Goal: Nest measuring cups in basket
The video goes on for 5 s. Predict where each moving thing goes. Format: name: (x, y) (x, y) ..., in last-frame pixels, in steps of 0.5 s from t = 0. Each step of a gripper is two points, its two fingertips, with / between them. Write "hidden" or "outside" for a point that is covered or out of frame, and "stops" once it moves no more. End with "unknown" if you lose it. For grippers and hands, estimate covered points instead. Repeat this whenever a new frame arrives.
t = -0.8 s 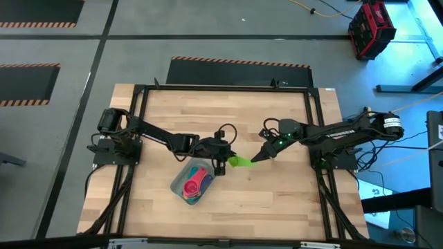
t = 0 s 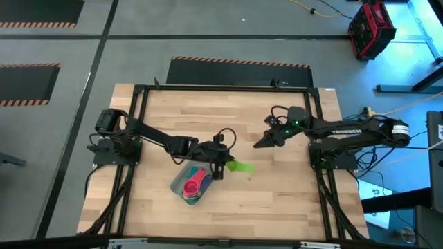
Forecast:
green measuring cup: (239, 167) (228, 163) (204, 157) (192, 167) (193, 176) (195, 181) stops
robot's left gripper: (235, 159)/(235, 160) (226, 156)/(226, 156) (197, 158)/(197, 158) (183, 170)/(183, 170) (184, 181)/(184, 181) (187, 185)/(187, 185) (187, 182)/(190, 183) (187, 182)/(189, 183) (194, 179)/(196, 181) (204, 172)/(205, 174) (220, 148)/(220, 151)
robot's right gripper: (254, 148)/(253, 148) (251, 129)/(251, 128) (250, 123)/(251, 121) (250, 123)/(251, 121) (250, 123)/(251, 121) (250, 123)/(251, 121) (250, 123)/(251, 121) (255, 126)/(255, 124) (282, 130)/(281, 127) (297, 138)/(295, 135) (291, 138)/(290, 135)

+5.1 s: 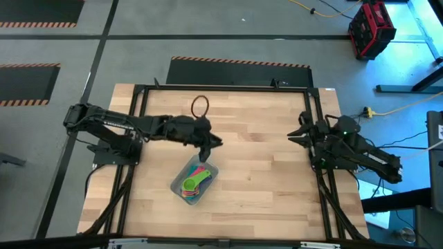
robot's left gripper: (222, 142)/(223, 145) (224, 122)/(225, 125) (224, 115)/(225, 118) (189, 99)/(189, 104) (158, 113)/(158, 117) (160, 122)/(160, 125) (168, 128)/(168, 132) (174, 132)/(174, 135) stops
robot's right gripper: (289, 138)/(288, 135) (283, 134)/(282, 131) (280, 139)/(279, 136) stops

